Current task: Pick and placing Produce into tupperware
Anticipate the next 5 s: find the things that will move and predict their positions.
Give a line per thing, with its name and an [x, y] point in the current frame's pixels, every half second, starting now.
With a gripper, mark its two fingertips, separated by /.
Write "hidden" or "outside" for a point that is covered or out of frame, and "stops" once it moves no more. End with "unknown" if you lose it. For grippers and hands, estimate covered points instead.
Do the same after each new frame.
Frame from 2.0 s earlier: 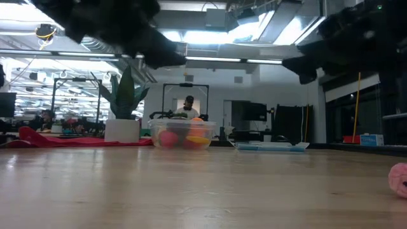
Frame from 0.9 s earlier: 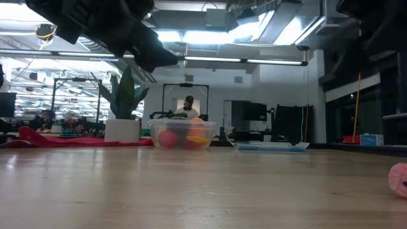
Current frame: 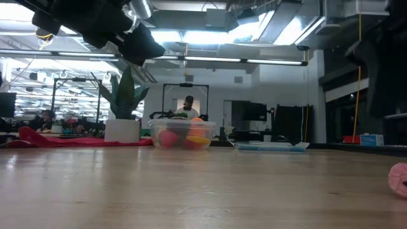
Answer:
pink toy produce: [403, 180] [403, 180] [403, 180] [401, 180] [384, 168] [332, 116] [280, 65] [259, 53] [245, 51] [232, 49] [218, 51]
robot's left gripper: [162, 52]/[131, 28] [153, 67]/[119, 46] [151, 71]/[116, 52] [149, 73]/[115, 54] [150, 73]/[115, 54] [150, 73]/[116, 54] [165, 42]/[138, 22] [158, 21]/outside [160, 26]/[131, 7] [169, 40]/[154, 24] [172, 44]/[164, 26]
robot's right gripper: outside/[372, 115] outside/[390, 150] outside/[389, 166] outside/[399, 198] outside [386, 190]/[375, 188] [270, 69]/[270, 71] [254, 31]/[253, 35] [242, 45]/[241, 47] [226, 54]/[226, 56] [208, 49]/[208, 50]

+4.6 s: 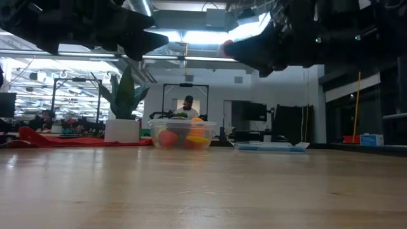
pink toy produce: [229, 49] [216, 52] [204, 54] [203, 53] [202, 53] [202, 53] [202, 53] [203, 53] [203, 54] [199, 57] [191, 61]
robot's left gripper: [169, 40]/[154, 24] [174, 45]/[168, 26] [186, 53]/[181, 39] [200, 51]/[197, 40] [201, 51]/[200, 44] [201, 49]/[200, 46] [201, 49]/[200, 46] [201, 49]/[200, 46] [200, 52]/[200, 51] [200, 57]/[200, 57] [195, 54]/[195, 54]
robot's right gripper: [225, 52]/[225, 54] [204, 52]/[204, 53] [201, 55]/[201, 56] [201, 55]/[201, 56] [201, 54]/[201, 56] [201, 55]/[201, 56] [201, 54]/[201, 56] [200, 52]/[200, 53] [200, 55]/[200, 56] [199, 49]/[200, 54] [207, 59]/[209, 65]

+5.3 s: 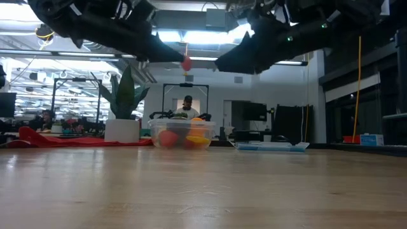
pink toy produce: [186, 64] [176, 69] [174, 80] [180, 89] [177, 100] [173, 112] [172, 119] hidden hidden hidden hidden
robot's left gripper: [184, 59]/[184, 59] [174, 65]/[174, 65] [173, 74]/[173, 74] [180, 85]/[180, 85] [179, 96]/[179, 96] [174, 112]/[174, 112] [172, 115]/[173, 116] [174, 111]/[176, 112] [176, 78]/[175, 74] [130, 33]/[124, 26] [105, 33]/[99, 28]
robot's right gripper: [216, 63]/[218, 69] [220, 69]/[227, 73] [220, 70]/[227, 74] [222, 76]/[229, 79] [224, 83]/[231, 85] [225, 86]/[232, 87] [225, 86]/[232, 87] [225, 85]/[232, 87] [227, 68]/[231, 75] [242, 39]/[243, 48] [275, 25]/[271, 35]

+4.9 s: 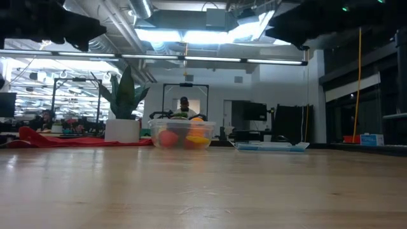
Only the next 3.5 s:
robot's left gripper: [106, 30]/[100, 25] [110, 50]/[106, 47] [115, 67]/[114, 66] stops
robot's right gripper: [266, 24]/[263, 33] [299, 32]/[292, 42] [305, 43]/[299, 53] [304, 49]/[299, 60] [312, 48]/[303, 59] [352, 37]/[326, 50] [345, 40]/[323, 54] [345, 41]/[323, 54]

